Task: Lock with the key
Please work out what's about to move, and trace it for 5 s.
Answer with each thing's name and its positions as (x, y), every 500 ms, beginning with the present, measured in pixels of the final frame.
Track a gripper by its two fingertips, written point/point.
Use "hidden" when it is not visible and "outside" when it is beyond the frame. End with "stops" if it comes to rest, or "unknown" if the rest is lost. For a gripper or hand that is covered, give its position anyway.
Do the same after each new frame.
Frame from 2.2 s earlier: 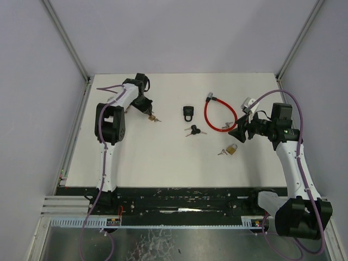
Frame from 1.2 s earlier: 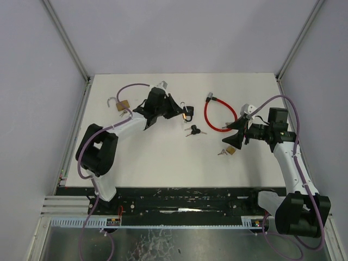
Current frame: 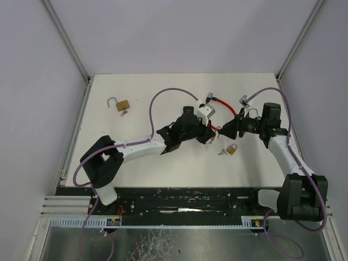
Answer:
small brass padlock with key: (214, 136) (215, 136) (216, 136) (219, 137) (219, 139) (219, 139) (220, 140) (220, 142) (220, 144) (221, 145) (216, 140)
robot's left gripper: (216, 135)/(216, 135) (216, 136)/(217, 137) (206, 132)/(211, 139) (195, 123)/(203, 142) (209, 137)/(213, 155) (216, 136)/(220, 146) (219, 137)/(222, 143) (221, 142)/(221, 143) (221, 147)/(221, 148) (221, 149)/(221, 150) (214, 144)/(215, 146)
robot's right gripper: (218, 132)/(222, 127) (217, 132)/(217, 132) (218, 131)/(218, 131) (222, 131)/(222, 131) (222, 134)/(222, 134) (222, 134)/(222, 134) (222, 134)/(222, 134) (222, 134)/(222, 134) (223, 140)/(225, 131) (226, 143)/(231, 129) (227, 146)/(234, 127)

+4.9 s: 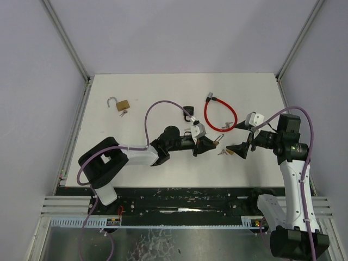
small brass padlock with key: (217, 141) (208, 132) (215, 137) (214, 134) (216, 134) (217, 134) (218, 135) (220, 135) (221, 134) (223, 137) (223, 138)
robot's left gripper: (217, 145)/(217, 146) (208, 137)/(209, 138) (213, 139)/(214, 140) (212, 136)/(212, 137) (213, 136)/(214, 137) (214, 135)/(215, 136) (215, 136)/(216, 137) (216, 136)/(217, 137) (213, 136)/(221, 147) (202, 125)/(208, 136) (207, 133)/(209, 145)
robot's right gripper: (227, 147)/(234, 127) (226, 139)/(233, 125) (226, 133)/(231, 126) (224, 131)/(227, 130) (220, 130)/(223, 130) (219, 130)/(222, 129) (219, 131)/(221, 131) (222, 131)/(222, 131) (225, 130)/(225, 130) stops

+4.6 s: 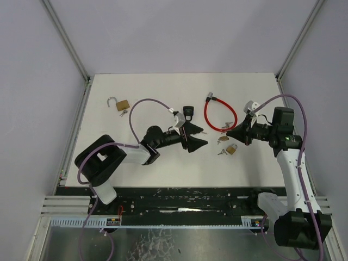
small brass padlock with key: (224, 138) (222, 138) (221, 140) (220, 143) (218, 145) (219, 143) (220, 138) (211, 128) (203, 140) (207, 144) (208, 145)
robot's left gripper: (204, 130)/(208, 141) (207, 135)/(210, 149) (217, 137)/(219, 149) (220, 142)/(221, 150) (221, 143)/(221, 152) (222, 148)/(222, 149) (224, 138)/(224, 139) (210, 131)/(210, 131) (202, 143)/(202, 144) (208, 147)/(208, 148) (209, 147)/(209, 148)
robot's right gripper: (227, 133)/(227, 133) (226, 132)/(226, 132) (224, 138)/(224, 138) (222, 140)/(222, 140) (220, 141)/(220, 141) (220, 141)/(220, 141) (228, 133)/(233, 122) (231, 147)/(234, 125) (223, 156)/(225, 133) (217, 152)/(218, 137) (214, 150)/(215, 142)

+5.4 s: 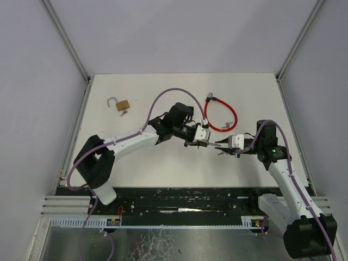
robot's left gripper: (209, 146)/(209, 147) (209, 146)/(209, 147) (210, 146)/(209, 147) (209, 137)/(208, 146) (210, 135)/(209, 143) (211, 140)/(211, 142) (211, 141)/(211, 142) (210, 141)/(209, 142) (210, 140)/(210, 142) (210, 142)/(210, 143) (210, 144)/(210, 145)
robot's right gripper: (214, 148)/(215, 143) (214, 147)/(214, 143) (214, 144)/(214, 144) (218, 139)/(218, 139) (217, 140)/(217, 140) (217, 140)/(217, 140) (217, 141)/(217, 141) (215, 141)/(215, 141) stops

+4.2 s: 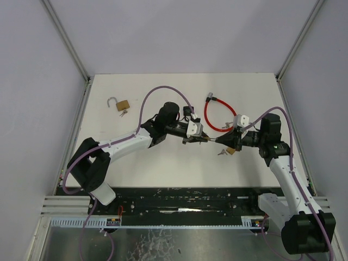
small brass padlock with key: (208, 139) (208, 141) (207, 142) (206, 143) (203, 141) (206, 139) (212, 137) (217, 136) stops
robot's left gripper: (210, 141)/(210, 142) (211, 143)/(210, 144) (209, 145)/(209, 146) (209, 148)/(209, 149) (205, 144)/(205, 145) (206, 138)/(206, 143) (201, 128)/(201, 143) (211, 133)/(212, 144) (211, 133)/(213, 141) (213, 135)/(214, 142) (213, 136)/(214, 141)
robot's right gripper: (215, 140)/(215, 140) (216, 141)/(216, 141) (212, 143)/(212, 143) (208, 143)/(208, 143) (204, 139)/(204, 139) (210, 135)/(210, 135) (222, 131)/(222, 131) (222, 134)/(222, 134) stops

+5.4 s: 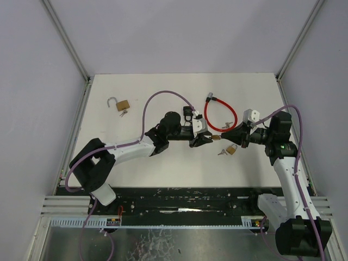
small brass padlock with key: (217, 137) (218, 137) (221, 136) (223, 134) (225, 132) (226, 131) (226, 130) (228, 128) (230, 125) (227, 128) (220, 135)
robot's left gripper: (214, 137)/(214, 142) (214, 141)/(214, 142) (216, 139)/(216, 139) (218, 135)/(218, 135) (219, 132)/(219, 132) (220, 132)/(220, 132) (220, 130)/(220, 130) (219, 128)/(219, 128) (214, 128)/(215, 135) (210, 131)/(212, 143) (211, 133)/(211, 142)
robot's right gripper: (221, 135)/(221, 135) (221, 136)/(221, 136) (226, 135)/(226, 135) (230, 133)/(230, 133) (233, 131)/(233, 131) (234, 131)/(234, 131) (234, 128)/(234, 128) (235, 126)/(235, 126) (238, 123)/(238, 123) (234, 127)/(234, 127) (225, 134)/(225, 134)

